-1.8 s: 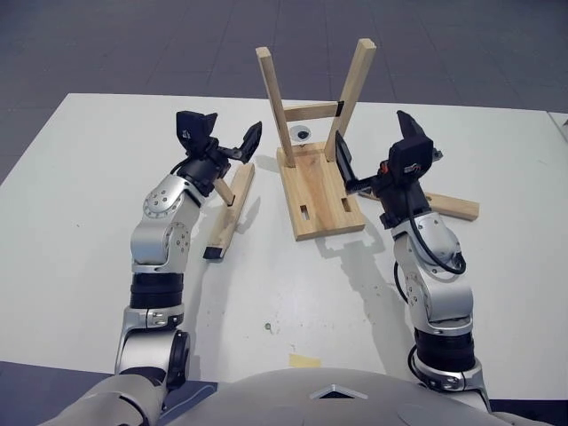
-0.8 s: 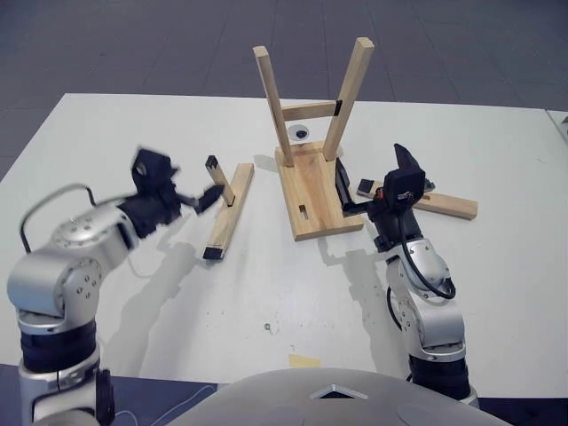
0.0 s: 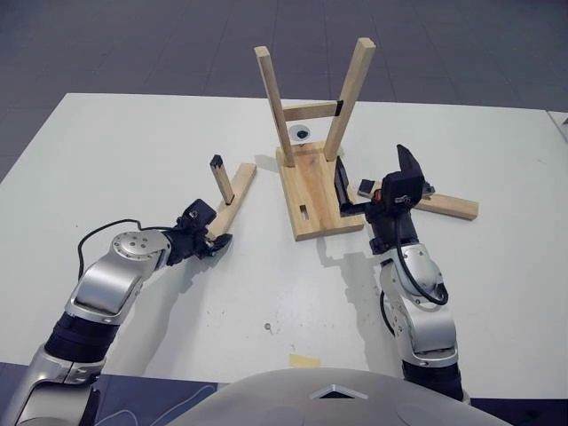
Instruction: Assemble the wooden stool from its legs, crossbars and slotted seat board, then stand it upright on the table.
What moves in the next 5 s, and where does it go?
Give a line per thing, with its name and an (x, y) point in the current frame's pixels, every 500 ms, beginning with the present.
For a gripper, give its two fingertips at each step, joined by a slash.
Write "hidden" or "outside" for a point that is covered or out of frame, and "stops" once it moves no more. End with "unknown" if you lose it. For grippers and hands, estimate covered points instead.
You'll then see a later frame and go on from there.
wooden leg with crossbar: (227, 204) (171, 135) (160, 4) (292, 52) (374, 84) (384, 92) (430, 160) (420, 158) (395, 157) (377, 162) (365, 164)
left gripper: (211, 227)/(232, 235) (156, 168)/(172, 171) (154, 0)/(189, 0) (245, 68)/(267, 91) (300, 111)/(314, 147) (305, 115)/(318, 153) (220, 53)/(265, 101) (223, 71)/(272, 121) (235, 85)/(281, 136) (244, 92)/(287, 145) (225, 72)/(277, 123)
right gripper: (338, 156)/(398, 145) (342, 147)/(404, 134) (393, 34)/(429, 52) (435, 16)/(436, 51) (440, 21)/(430, 62) (433, 37)/(430, 72) (463, 123)/(463, 148) (442, 121)/(450, 143) (409, 120)/(425, 135) (385, 129)/(406, 136) (365, 137)/(386, 141)

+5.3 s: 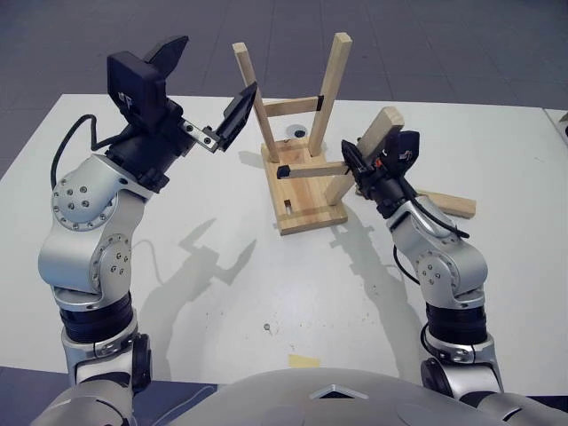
slotted wooden leg: (418, 199) (418, 199) (418, 199) (418, 199) (418, 199) (428, 214) (437, 230) (453, 240) (479, 243) stops
left gripper: (188, 36)/(257, 82) (208, 22)/(276, 58) (195, 7)/(269, 34) (202, 30)/(270, 58) (222, 52)/(282, 84) (229, 66)/(286, 98) (236, 79)/(290, 111) (237, 96)/(289, 126) (229, 120)/(281, 142) (232, 127)/(285, 147) (233, 131)/(286, 151)
right gripper: (343, 140)/(364, 139) outside outside (420, 139)/(460, 121) (406, 200)/(426, 161) (396, 198)/(417, 157) (386, 197)/(408, 154) (392, 203)/(418, 163) (421, 219)/(457, 191) (478, 205)/(527, 195) (493, 236)/(546, 231)

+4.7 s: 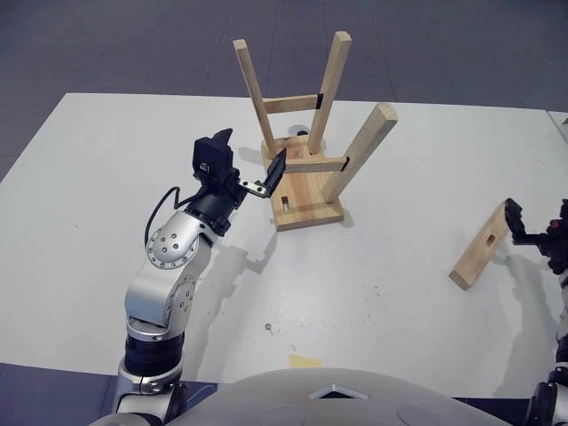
slotted wooden leg: (485, 244) (482, 241) (473, 231) (455, 223) (438, 214) (424, 207) (442, 112) (399, 38) (349, 32) (326, 38) (287, 15)
left gripper: (233, 129)/(286, 148) (233, 133)/(287, 153) (240, 135)/(291, 156) (242, 130)/(293, 153) (245, 125)/(296, 150) (249, 120)/(298, 147) (215, 47)/(277, 58) (246, 0)/(304, 0) (268, 0)/(316, 0) (245, 0)/(287, 0) outside
right gripper: (509, 199)/(564, 200) (483, 260)/(534, 252) (439, 244)/(483, 228) (437, 240)/(471, 224) (434, 235)/(459, 220) (433, 230)/(451, 217) (439, 148)/(468, 137) (389, 80)/(428, 56) (346, 82)/(386, 47) (331, 102)/(372, 64) (321, 119)/(367, 73)

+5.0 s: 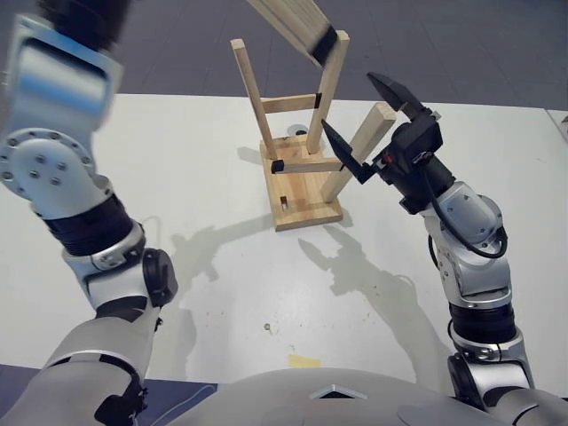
wooden leg with crossbar: (347, 154) (347, 154) (312, 170) (312, 170) (312, 170) (311, 172) (309, 170) stops
slotted wooden leg: (287, 15) (184, 96) (181, 114) (190, 123) (205, 126) (202, 124) (216, 134) (216, 137) (209, 136) (215, 138) (222, 139)
left gripper: outside (164, 59)/(191, 47) (163, 81)/(187, 68) (174, 90)/(198, 80) (189, 92)/(212, 81) (176, 88)/(199, 75) (189, 97)/(211, 85) (186, 101)/(208, 89) (177, 100)/(199, 88) (184, 102)/(206, 90) (192, 103)/(214, 91)
right gripper: (321, 119)/(367, 73) (400, 76)/(463, 49) (358, 109)/(410, 63) (320, 157)/(340, 101) (322, 162)/(332, 132) (318, 164)/(330, 139) (315, 160)/(328, 136) (313, 158)/(327, 135) stops

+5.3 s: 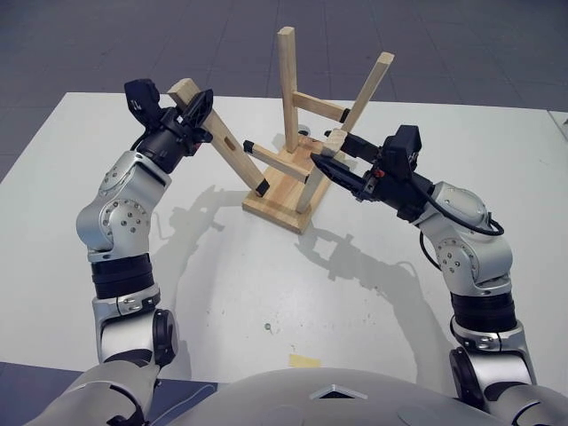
wooden stool seat with two legs and crossbar: (306, 149) (306, 149) (303, 149) (299, 148) (295, 148) (293, 147) stops
wooden leg with crossbar: (308, 168) (307, 168) (303, 168) (299, 167) (294, 167) (295, 165) (299, 162) (304, 159) (308, 161) (313, 161) (315, 162)
slotted wooden leg: (219, 138) (225, 138) (227, 139) (227, 139) (226, 140) (227, 140) (229, 141) (230, 141) (233, 144) (237, 147) (239, 148)
left gripper: (191, 101)/(212, 90) (201, 104)/(224, 93) (206, 105)/(229, 96) (207, 107)/(230, 98) (209, 108)/(231, 100) outside outside outside (210, 10)/(265, 32) (198, 4)/(259, 13) (210, 10)/(271, 16)
right gripper: (311, 155)/(325, 133) (309, 156)/(324, 134) (306, 156)/(321, 134) (300, 155)/(315, 133) (295, 154)/(309, 132) (299, 135)/(320, 114) (310, 104)/(341, 83) (320, 73)/(361, 52) (335, 45)/(380, 35) (343, 29)/(390, 27) (331, 29)/(378, 29)

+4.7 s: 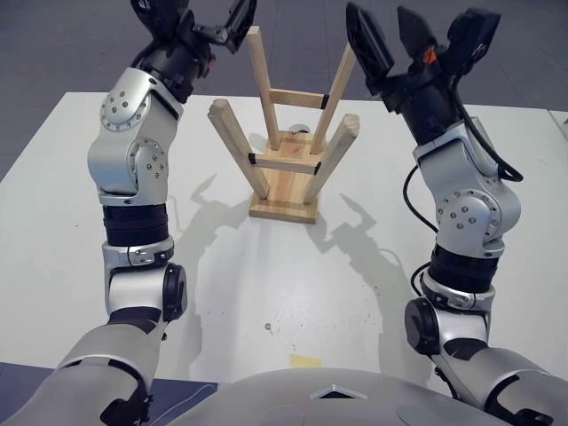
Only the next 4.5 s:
wooden stool seat with two legs and crossbar: (291, 144) (291, 146) (289, 150) (286, 157) (273, 157) (276, 154) (307, 172) (319, 183) (319, 185) (320, 188)
wooden leg with crossbar: (315, 161) (314, 163) (282, 168) (229, 175) (203, 174) (213, 174) (233, 182) (238, 196) (233, 194) (233, 188)
slotted wooden leg: (239, 147) (239, 149) (222, 140) (193, 123) (196, 120) (201, 119) (234, 125) (241, 134) (243, 133) (249, 132)
left gripper: (189, 0)/(255, 0) (223, 16)/(281, 27) (175, 39)/(228, 42) (72, 65)/(122, 48) (129, 158)/(171, 181) (222, 175)/(243, 213) (240, 184)/(257, 221) (248, 193)/(265, 227) (251, 201)/(265, 228) (256, 209)/(264, 226)
right gripper: (349, 3)/(399, 6) (318, 47)/(364, 45) (292, 107)/(333, 92) (268, 178)/(304, 146) (317, 246)/(337, 208) (312, 193)/(332, 158) (315, 237)/(331, 197) (328, 240)/(352, 209) (333, 239)/(352, 211) (327, 231)/(342, 213)

